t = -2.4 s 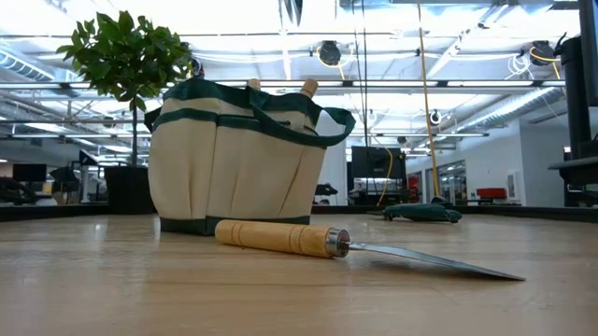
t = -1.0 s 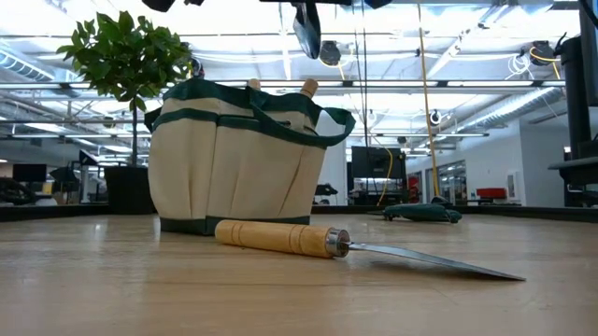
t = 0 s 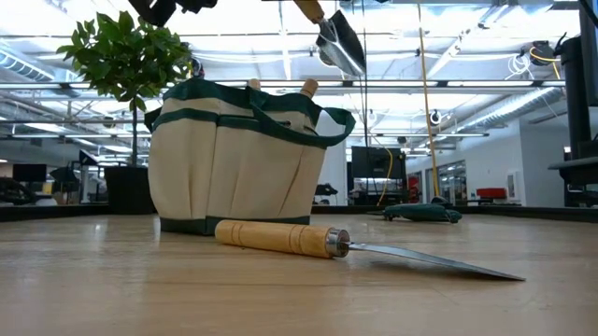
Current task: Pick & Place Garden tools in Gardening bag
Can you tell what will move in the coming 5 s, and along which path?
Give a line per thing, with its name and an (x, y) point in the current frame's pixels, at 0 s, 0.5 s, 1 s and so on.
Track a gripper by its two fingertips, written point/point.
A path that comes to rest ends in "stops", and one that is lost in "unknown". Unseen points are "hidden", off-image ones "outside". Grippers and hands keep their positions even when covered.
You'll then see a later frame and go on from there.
wide trowel with wooden handle: (329, 28) (332, 34) (335, 40) (336, 42) (336, 44) hidden hidden hidden hidden hidden (298, 3)
robot's left gripper: outside outside (270, 9)/outside (270, 11)/outside (268, 17)/outside (270, 26)/outside (244, 6)/outside outside (130, 15)/outside (124, 22)/outside (156, 59)/outside
robot's right gripper: outside (264, 1)/(264, 1) (267, 7)/(267, 7) (267, 7)/(268, 8) (268, 8)/(268, 9) (278, 20)/(276, 21) outside outside outside outside outside

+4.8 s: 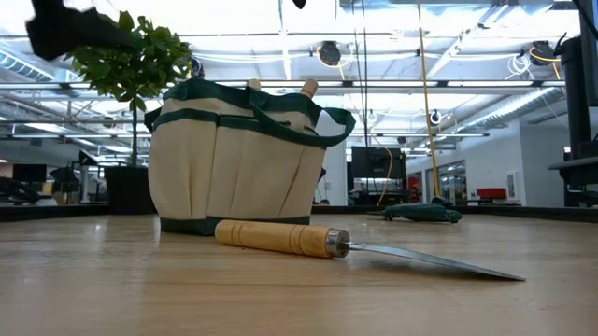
wide trowel with wooden handle: (299, 2) (291, 3) (279, 4) (264, 7) (254, 16) (255, 23) (256, 21) (258, 30) (263, 45) (266, 53) (265, 56)
robot's left gripper: (140, 44)/outside (163, 65)/outside (144, 76)/(121, 6) (136, 76)/(105, 2) (132, 75)/outside (130, 76)/outside (114, 27)/outside (102, 34)/outside (104, 43)/outside (112, 48)/outside (112, 48)/outside
robot's right gripper: outside outside outside outside outside outside outside outside (229, 10)/(230, 16) (234, 14)/(236, 20) (234, 17)/(235, 23)

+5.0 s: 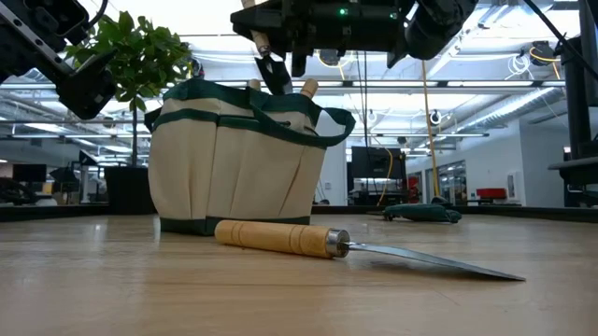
wide trowel with wooden handle: (265, 56) (254, 88) (278, 105) (294, 119) (299, 123) stops
robot's left gripper: (112, 48)/outside (112, 48)/outside (112, 49)/outside (112, 50)/outside (112, 49)/outside (112, 53)/outside (112, 54)/outside (113, 40)/outside (90, 43)/outside (88, 53)/outside (74, 64)/outside
robot's right gripper: (234, 17)/(235, 23) (234, 20)/(235, 26) (235, 33)/(237, 39) (236, 36)/(237, 37) outside outside outside outside (381, 12)/(367, 27) (417, 21)/(390, 53) (369, 39)/(351, 73)

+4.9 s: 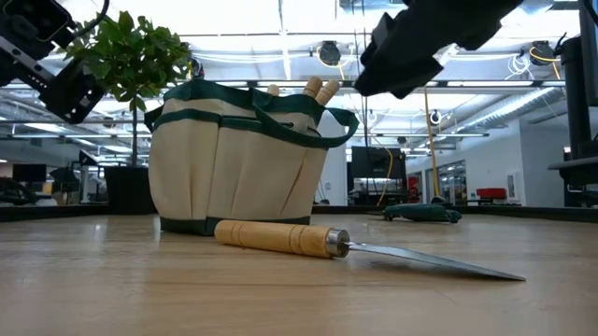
narrow trowel with wooden handle: (355, 248) (355, 248) (355, 248) (355, 248) (355, 248) (355, 248) (355, 248) (353, 245) (348, 246) (340, 243) (343, 180)
robot's left gripper: (77, 60)/outside (65, 65)/outside (54, 61)/outside (50, 56)/outside (47, 47)/outside stops
robot's right gripper: (379, 38)/(359, 72) (355, 46)/(345, 81) (314, 66)/(314, 103) (306, 86)/(312, 120) (301, 103)/(308, 133) (271, 107)/(287, 147) (260, 119)/(279, 154) (235, 169)/(262, 197) (213, 251)/(246, 254) (238, 258)/(250, 259) (238, 239)/(247, 242)

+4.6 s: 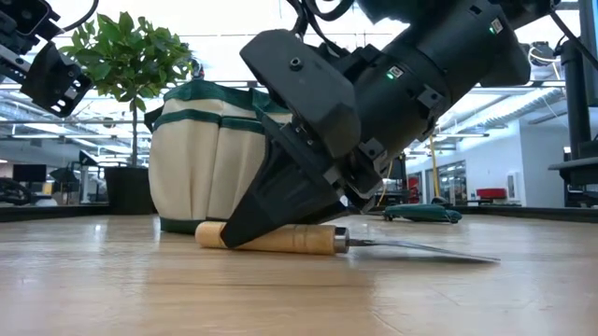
narrow trowel with wooden handle: (338, 243) (344, 164) (348, 118) hidden hidden hidden (257, 5) (263, 16) (276, 27) (272, 31) (268, 39)
robot's left gripper: (44, 45)/outside (45, 45)/outside (45, 44)/outside (40, 42)/outside (42, 33)/outside (45, 17)/outside (45, 6)/outside (48, 6)/outside (54, 11)/outside (60, 11)/outside (60, 4)/outside
robot's right gripper: (240, 258)/(248, 259) (241, 220)/(250, 225) (199, 8)/(206, 27) outside outside outside outside outside outside outside outside/(250, 3)

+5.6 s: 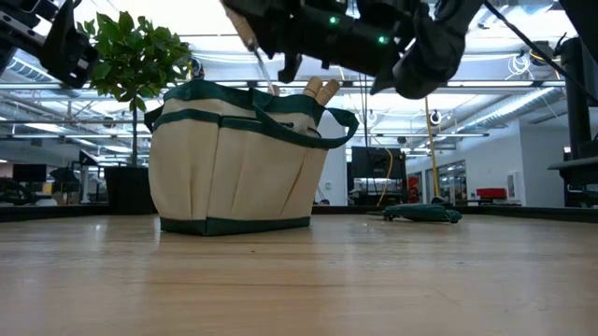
narrow trowel with wooden handle: (250, 44) (248, 54) (247, 62) (255, 86) (263, 111) (269, 131) stops
robot's left gripper: (65, 2)/outside (64, 3)/outside (64, 3)/outside (64, 3)/outside (64, 2)/outside (64, 2)/outside (65, 1)/outside (65, 4)/outside (64, 6)/outside (64, 13)/outside (64, 15)/outside
robot's right gripper: outside/(233, 6) (225, 16)/(228, 23) (222, 24)/(225, 33) (220, 30)/(223, 40) (219, 27)/(224, 42) (224, 16)/(229, 29) (230, 18)/(234, 27) (216, 35)/(220, 41) (234, 69)/(238, 74) (325, 94)/(327, 95) (381, 115)/(381, 115)

